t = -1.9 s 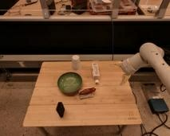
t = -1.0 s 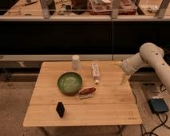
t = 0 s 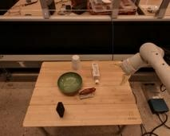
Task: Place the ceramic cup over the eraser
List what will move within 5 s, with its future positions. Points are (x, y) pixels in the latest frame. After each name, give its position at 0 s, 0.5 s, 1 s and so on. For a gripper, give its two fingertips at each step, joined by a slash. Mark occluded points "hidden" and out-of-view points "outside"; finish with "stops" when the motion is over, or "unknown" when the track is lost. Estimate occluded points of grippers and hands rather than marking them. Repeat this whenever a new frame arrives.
robot's right gripper: (119, 83)/(110, 67) (119, 83)/(110, 67) (115, 70)/(110, 53) (111, 63)/(109, 46) (106, 62)/(104, 44) (91, 67)/(93, 50) (87, 71)/(91, 53) (83, 69)/(87, 53) (82, 64)/(86, 49) (80, 64)/(83, 50) (77, 65)/(80, 51)

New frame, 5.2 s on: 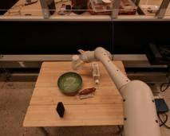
white ceramic cup: (76, 62) (76, 62) (76, 62) (76, 62) (75, 62) (75, 63) (74, 63) (74, 64) (75, 67) (73, 76) (65, 88)
robot's right gripper: (76, 65)/(79, 51) (74, 66)/(77, 52) (75, 66)/(77, 53) (75, 66)/(77, 53) (74, 67)/(77, 55) (73, 64)/(74, 58) (72, 62)/(73, 59) (75, 56)/(75, 52) (76, 60)/(76, 56) (72, 74)/(71, 69) (66, 82)/(64, 77)

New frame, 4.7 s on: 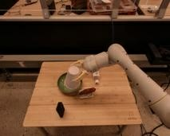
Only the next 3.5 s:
white ceramic cup: (73, 78) (61, 94) (58, 97) (56, 99) (55, 101) (59, 102) (61, 103) (62, 104)
robot's right gripper: (72, 75)/(71, 69) (60, 92)/(58, 85) (50, 103)/(47, 97) (50, 101)/(47, 95) (53, 98)/(50, 92) (57, 99)/(54, 94) (63, 107)/(56, 96) (66, 109)/(55, 93)

